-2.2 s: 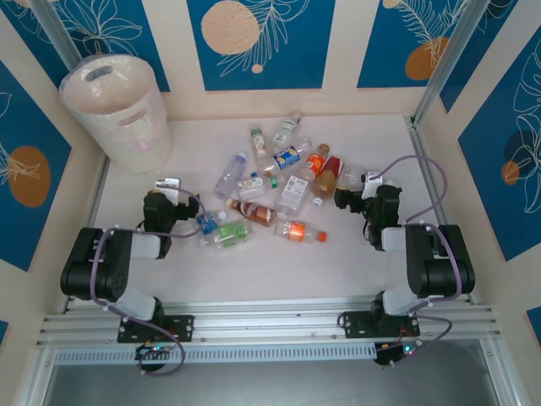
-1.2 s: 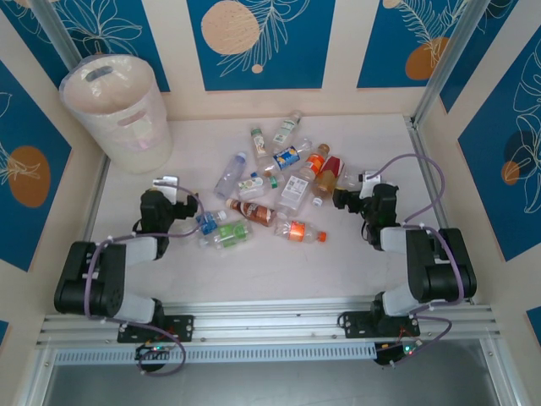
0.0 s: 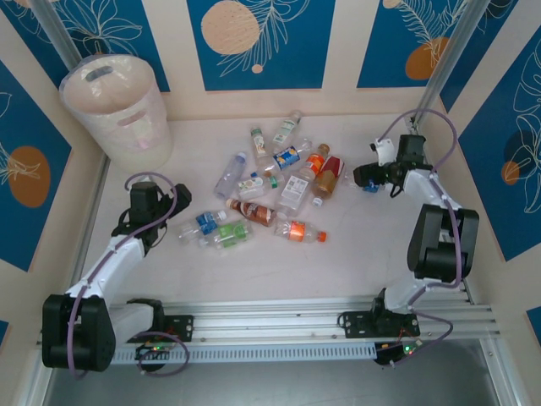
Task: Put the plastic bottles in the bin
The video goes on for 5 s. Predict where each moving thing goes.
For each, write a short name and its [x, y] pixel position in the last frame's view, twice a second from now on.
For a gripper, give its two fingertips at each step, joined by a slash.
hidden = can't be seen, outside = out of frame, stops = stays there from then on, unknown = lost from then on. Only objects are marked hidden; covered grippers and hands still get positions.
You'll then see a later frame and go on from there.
clear bottle with blue label: [367, 181] [367, 180] [367, 179] [367, 178] [362, 172] [328, 177] [293, 182] [273, 186] [269, 186] [257, 185] [243, 183]
robot's left gripper: [160, 208]/[183, 192] [159, 208]/[182, 191] [157, 208]/[180, 191] [157, 208]/[180, 192] [154, 211]/[178, 195] [178, 198]/[201, 186] [252, 175]/[269, 177] [259, 173]/[279, 175] [268, 173]/[281, 173] [267, 171]/[277, 171] [246, 176]/[259, 174]
robot's right gripper: [358, 174]/[383, 167] [365, 192]/[382, 176] [367, 191]/[379, 177] [370, 192]/[380, 180] [361, 178]/[376, 167] [327, 173]/[342, 167] [289, 200]/[300, 199] [266, 202]/[276, 200] [262, 202]/[272, 201] [264, 205]/[279, 199] [283, 198]/[305, 187]

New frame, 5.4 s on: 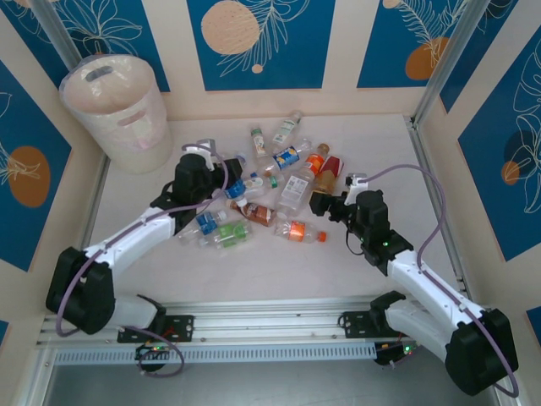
clear bottle with blue label: [232, 182] [186, 136] [134, 88] [110, 85] [120, 90] [129, 95] [133, 98] hidden hidden hidden hidden
white bin with plastic liner: [119, 113] [119, 113] [119, 113] [119, 113] [119, 113] [125, 117] [129, 119] stops
robot's left gripper: [221, 164]/[236, 162] [182, 123]/[198, 117] [120, 53]/[144, 49] [82, 65]/[103, 59] [104, 73]/[122, 68] [122, 82]/[139, 77] [127, 94]/[144, 88] [133, 92]/[155, 81] [125, 77]/[151, 65] [188, 95]/[218, 91] [226, 152]/[251, 149]
robot's right gripper: [315, 192]/[342, 193] [316, 182]/[343, 181] [314, 174]/[341, 171] [316, 174]/[343, 174] [315, 177]/[341, 180] [311, 175]/[337, 179] [310, 175]/[337, 179] [310, 176]/[337, 180] [308, 183]/[334, 185] [303, 222]/[329, 219] [297, 226]/[321, 225]

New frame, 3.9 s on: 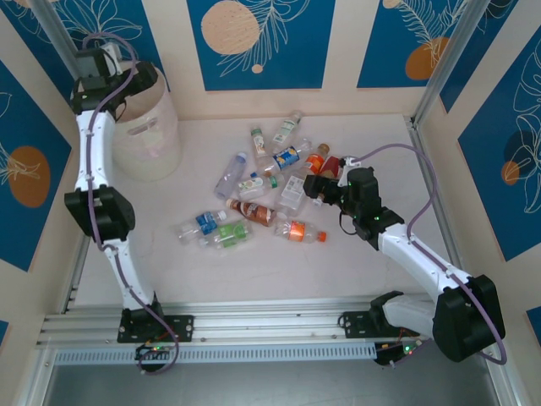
clear bottle with orange label and cap: [299, 232] [299, 232] [299, 232] [297, 232] [293, 234] [292, 233] [296, 228] [295, 210] [280, 201] [277, 199] [275, 198]
robot's left gripper: [127, 84]/[153, 71] [171, 84]/[201, 79] [226, 143]/[251, 140] [216, 167]/[242, 165] [215, 167]/[241, 165] [215, 174]/[241, 170] [224, 177]/[247, 175] [247, 184]/[263, 183] [265, 188]/[280, 189] [277, 186]/[285, 187] [278, 187]/[285, 187]
robot's right gripper: [309, 178]/[335, 182] [302, 220]/[328, 215] [298, 225]/[323, 224] [287, 250]/[312, 245] [292, 252]/[311, 246] [296, 250]/[309, 245] [301, 245]/[314, 241] [291, 226]/[302, 225] [275, 219]/[284, 217] [269, 216]/[277, 214] [268, 217]/[279, 214]

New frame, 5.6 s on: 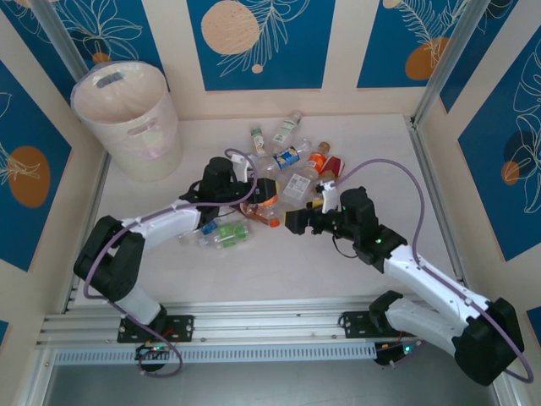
clear bottle with orange label and cap: [267, 198] [240, 172] [199, 117] [146, 88] [110, 79] [105, 88] [111, 98] hidden hidden hidden hidden
robot's left gripper: [269, 187]/[279, 187] [237, 159]/[252, 160] [197, 90]/[217, 92] [129, 48]/[152, 51] [88, 55]/[110, 55] [98, 79]/[116, 77] [90, 85]/[123, 84] [116, 76]/[150, 77] [182, 84]/[217, 86] [192, 153]/[225, 157] [182, 198]/[204, 220]
robot's right gripper: [285, 213]/[307, 204] [309, 208]/[334, 211] [310, 207]/[335, 211] [310, 206]/[334, 211] [309, 204]/[333, 209] [310, 204]/[333, 211] [312, 207]/[336, 215] [313, 209]/[337, 217] [313, 211]/[337, 218] [316, 211]/[339, 218] [320, 211]/[343, 218]

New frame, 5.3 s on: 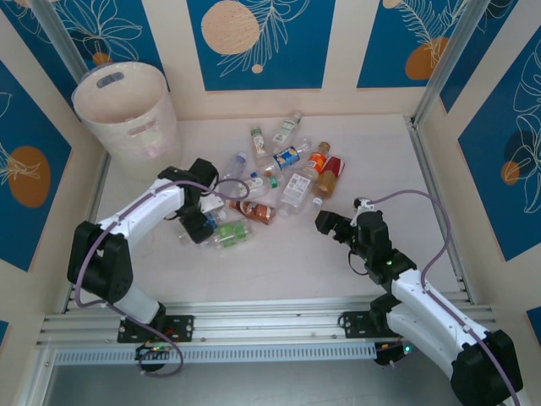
clear bottle with blue label: [200, 225] [200, 225] [199, 221] [196, 203] [197, 176] [200, 142] [175, 85] [139, 79] [109, 78] [115, 91] hidden
clear bottle with green label: [227, 235] [227, 235] [237, 236] [239, 240] stops
robot's left gripper: [183, 210]/[199, 235] [187, 214]/[200, 235] [189, 214]/[202, 232] [191, 208]/[200, 220] [189, 174]/[203, 183] [195, 144]/[211, 147] [171, 91]/[189, 89] [108, 54]/[126, 46] [104, 86]/[121, 78] [120, 104]/[137, 96] [122, 105]/[150, 91]
robot's right gripper: [321, 213]/[345, 220] [323, 215]/[346, 222] [324, 218]/[348, 225] [325, 217]/[349, 223] [324, 206]/[349, 210] [318, 189]/[343, 191] [302, 182]/[326, 175] [300, 184]/[323, 177] [301, 185]/[325, 179] [299, 189]/[324, 183] [303, 190]/[329, 187]

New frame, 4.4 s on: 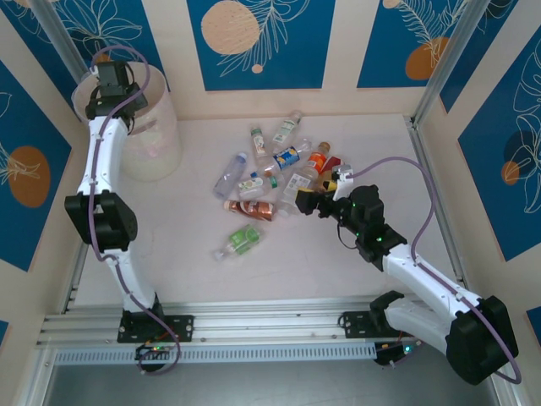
red and gold bottle: [327, 179] [327, 179] [327, 179] [327, 179] [327, 179] [333, 180] [339, 184] [334, 182] [319, 181] [290, 178] [274, 177]
robot's left gripper: [118, 103]/[133, 96] [121, 105]/[147, 93] [128, 88]/[157, 75] [190, 100]/[220, 98] [197, 137]/[224, 134] [194, 144]/[222, 143] [197, 145]/[225, 144] [203, 150]/[229, 150] [241, 165]/[259, 163] [261, 167]/[275, 166] [265, 170]/[280, 168]
robot's right gripper: [299, 189]/[324, 183] [301, 190]/[326, 185] [319, 195]/[346, 203] [324, 191]/[350, 203] [319, 181]/[344, 192] [318, 188]/[340, 197] [325, 193]/[341, 199] [326, 199]/[343, 204] [307, 193]/[322, 194] [280, 196]/[291, 193] [259, 196]/[268, 191]

